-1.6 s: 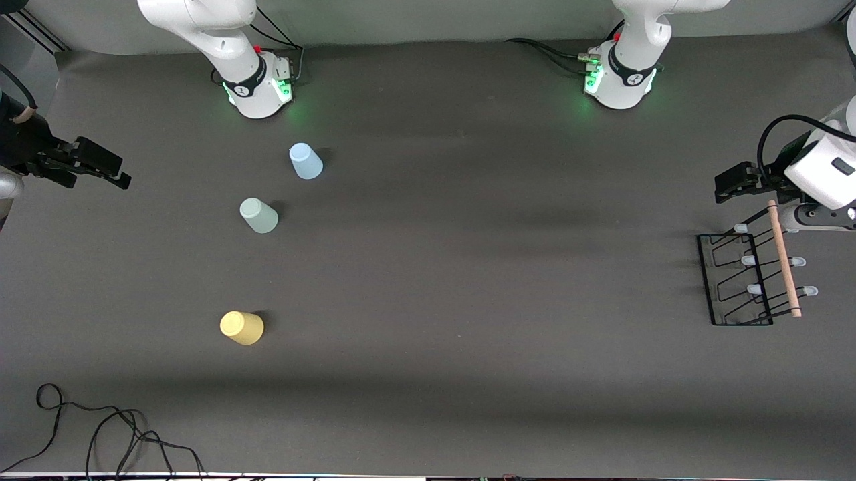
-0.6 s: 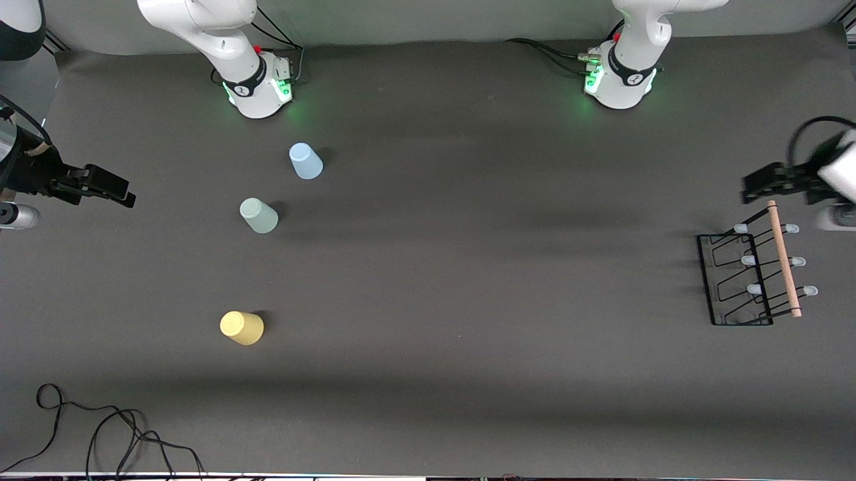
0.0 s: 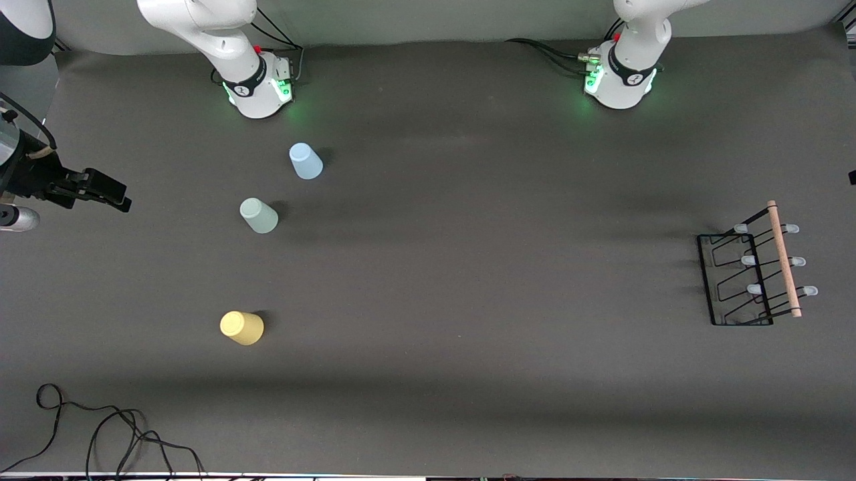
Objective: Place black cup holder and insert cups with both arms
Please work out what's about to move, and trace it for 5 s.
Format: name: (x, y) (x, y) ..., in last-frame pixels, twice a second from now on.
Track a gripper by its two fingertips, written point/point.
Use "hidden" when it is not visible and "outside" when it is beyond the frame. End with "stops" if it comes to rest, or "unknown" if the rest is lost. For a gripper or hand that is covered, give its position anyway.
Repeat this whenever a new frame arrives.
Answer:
black wire cup holder with wooden handle: (752, 271) (752, 271) (752, 271) (752, 271) (766, 270) (790, 268) (699, 262) (536, 253) (433, 240) (408, 238) (403, 240)
robot's left gripper: (853, 180)/outside (794, 214)/(842, 214) (759, 236)/(801, 236) (766, 247)/(786, 247) (783, 249)/(790, 249) (841, 237)/(850, 237) (725, 244)/(734, 245) (524, 223)/(533, 223) (409, 206)/(416, 205) (388, 209)/(394, 209) (389, 216)/(399, 215)
robot's right gripper: (76, 204)/(127, 207) (75, 203)/(127, 206) (77, 203)/(129, 206) (77, 203)/(129, 206) (75, 203)/(127, 206) (73, 202)/(125, 205) (76, 199)/(128, 202) (87, 196)/(140, 198) (94, 196)/(146, 197) (124, 213)/(174, 212) (178, 220)/(220, 220)

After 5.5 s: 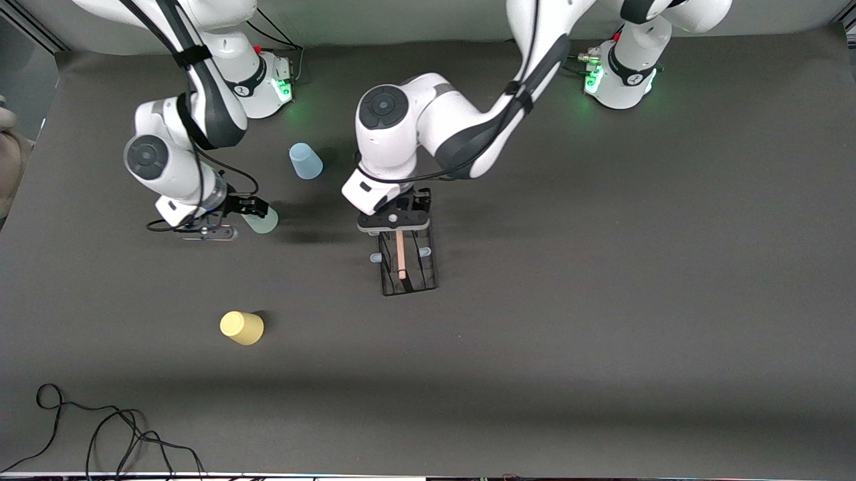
pale green cup: (258, 215) (258, 215) (258, 215) (252, 216) (303, 194) (354, 196) (375, 208) stops
robot's left gripper: (380, 219)/(410, 218) (466, 203)/(515, 201) (618, 180)/(673, 180) (711, 186)/(766, 186) (740, 191)/(798, 191) (740, 195)/(799, 195) (739, 195)/(798, 195) (737, 194)/(796, 195) (735, 194)/(794, 195) stops
robot's right gripper: (225, 214)/(260, 215) (236, 205)/(269, 206) (239, 204)/(271, 204) (239, 205)/(262, 206) (281, 175)/(308, 176) (341, 176)/(367, 179) (351, 187)/(382, 192) (303, 214)/(343, 220) (220, 280)/(260, 286) (206, 324)/(244, 329) (214, 328)/(250, 332)

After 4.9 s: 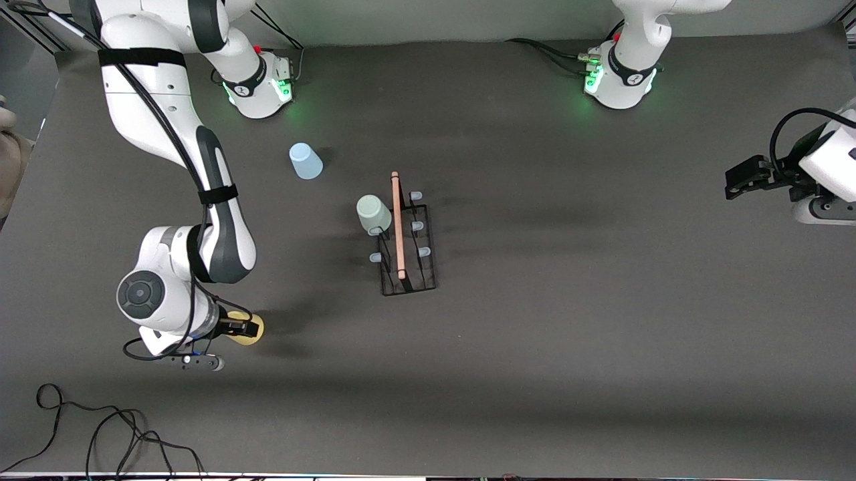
yellow cup: (242, 327) (244, 321) (265, 289) (331, 260) (373, 256) (380, 261) stops
robot's right gripper: (211, 328)/(249, 333) (223, 327)/(248, 330) (236, 288)/(264, 291) (308, 256)/(337, 262) (359, 252)/(386, 257) (351, 257)/(389, 266) (283, 260)/(325, 270) (217, 233)/(262, 238) (165, 197)/(214, 199) (120, 167)/(169, 168) (98, 176)/(150, 179)

